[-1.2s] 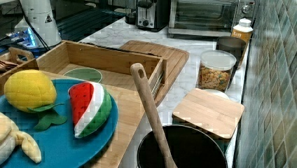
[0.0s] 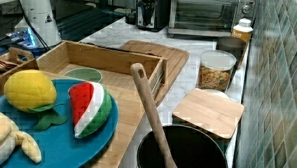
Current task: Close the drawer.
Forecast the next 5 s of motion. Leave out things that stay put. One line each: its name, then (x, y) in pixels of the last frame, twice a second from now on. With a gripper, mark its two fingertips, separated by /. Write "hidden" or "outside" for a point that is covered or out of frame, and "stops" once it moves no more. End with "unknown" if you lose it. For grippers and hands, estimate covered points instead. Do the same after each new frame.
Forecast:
wooden drawer: (101, 71) (101, 71) (101, 71) (101, 71) (101, 71) (101, 71) (101, 71) (95, 78) (85, 91) hidden hidden
robot gripper: (146, 24)/(148, 24) (143, 28)/(146, 28) (141, 32)/(144, 32) (138, 37)/(141, 37) (133, 43)/(136, 43) (128, 48)/(131, 48) (123, 54)/(126, 54) (119, 61)/(122, 61) (111, 72)/(114, 73) (103, 84)/(107, 84) (100, 88)/(103, 89)

